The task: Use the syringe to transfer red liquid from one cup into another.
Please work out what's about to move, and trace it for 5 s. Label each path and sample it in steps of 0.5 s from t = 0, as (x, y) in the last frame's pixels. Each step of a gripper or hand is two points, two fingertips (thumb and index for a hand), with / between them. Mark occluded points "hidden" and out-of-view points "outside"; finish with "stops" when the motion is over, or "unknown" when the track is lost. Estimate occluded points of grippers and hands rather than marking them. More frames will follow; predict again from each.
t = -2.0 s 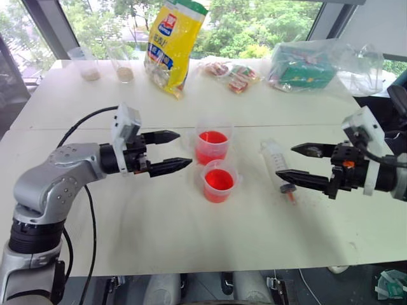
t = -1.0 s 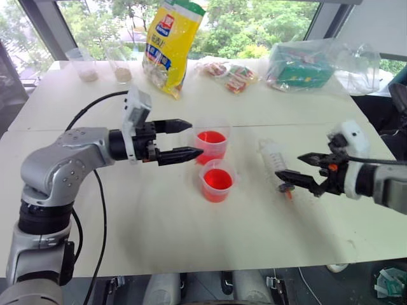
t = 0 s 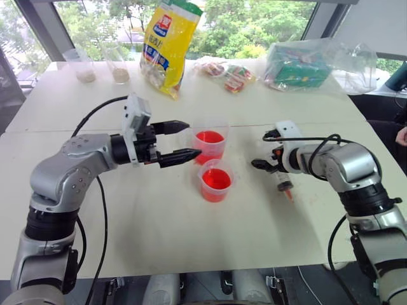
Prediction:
clear plastic syringe: (276, 166) (280, 159) (250, 62) (226, 83) (212, 114) (212, 115) (212, 115) (212, 114) (211, 113) (211, 112) (215, 95)
left gripper: (189, 125)/(202, 152) (190, 118)/(204, 144) (183, 98)/(196, 123) (181, 93)/(194, 117) (197, 85)/(209, 110) (207, 90)/(221, 114) (211, 87)/(225, 107) (211, 84)/(221, 98) (212, 81)/(218, 89) (212, 78)/(216, 81) (194, 81)/(202, 92)
right gripper: (251, 163)/(273, 152) (258, 153)/(275, 148) (233, 44)/(262, 41) (214, 65)/(236, 64) (200, 107)/(218, 102) (198, 108)/(218, 102) (197, 109)/(218, 103) (197, 109)/(217, 103) (196, 109)/(217, 103) (196, 109)/(216, 103) (199, 92)/(221, 87)

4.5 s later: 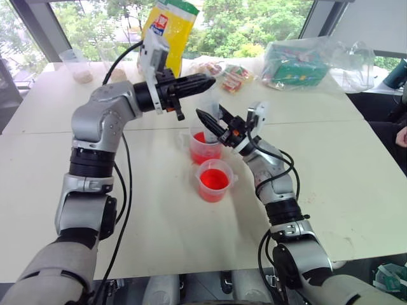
clear plastic syringe: (211, 112) (215, 95) (218, 78) (224, 87) (217, 132) (214, 138) (216, 136) (216, 133) (217, 130) (218, 126) (268, 107)
left gripper: (212, 78)/(216, 81) (194, 81)/(202, 92) (176, 84)/(189, 103) (172, 82)/(186, 104) (184, 78)/(195, 100) (202, 76)/(213, 99) (216, 88)/(220, 91) (204, 83)/(211, 91) (189, 76)/(199, 90) (175, 70)/(188, 89) (177, 109)/(189, 132)
right gripper: (196, 109)/(216, 103) (199, 92)/(221, 87) (203, 75)/(226, 71) (207, 81)/(233, 76) (202, 129)/(225, 121) (196, 137)/(220, 127) (200, 133)/(223, 125) (200, 128)/(223, 120) (200, 122)/(224, 114) (200, 115)/(225, 108) (252, 95)/(274, 92)
human hand: (397, 141)/(404, 146) outside outside outside outside outside outside outside outside (399, 89)/(390, 97) (400, 92)/(392, 98)

